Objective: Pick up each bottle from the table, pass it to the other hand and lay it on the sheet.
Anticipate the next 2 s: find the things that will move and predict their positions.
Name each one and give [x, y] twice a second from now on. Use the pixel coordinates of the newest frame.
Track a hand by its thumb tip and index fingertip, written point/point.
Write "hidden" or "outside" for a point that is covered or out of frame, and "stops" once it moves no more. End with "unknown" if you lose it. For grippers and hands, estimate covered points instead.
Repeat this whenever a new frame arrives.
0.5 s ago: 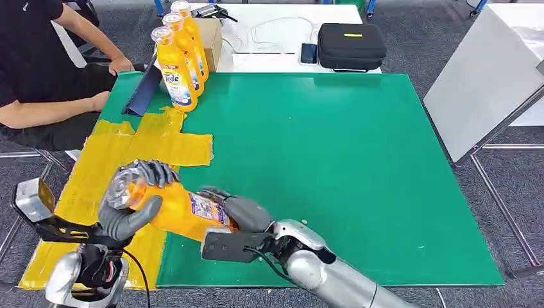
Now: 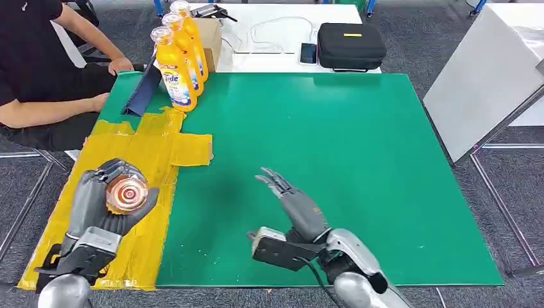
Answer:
orange detergent bottle: [127, 196] [86, 201] [116, 211] [135, 211] [147, 204]
left robot hand: [156, 191]/[139, 173] [139, 214]/[144, 188] [162, 228]/[173, 205] [185, 230]/[188, 205] [192, 226]/[184, 181]
right robot hand: [250, 235]/[256, 177] [322, 218]/[313, 160] [321, 212]/[312, 154] [316, 209]/[307, 150] [307, 212]/[301, 152]
human hand on the left: [109, 94]/[113, 102] [108, 95]/[112, 103] [108, 95]/[112, 103] [108, 95]/[112, 103] [94, 81]/[96, 88]

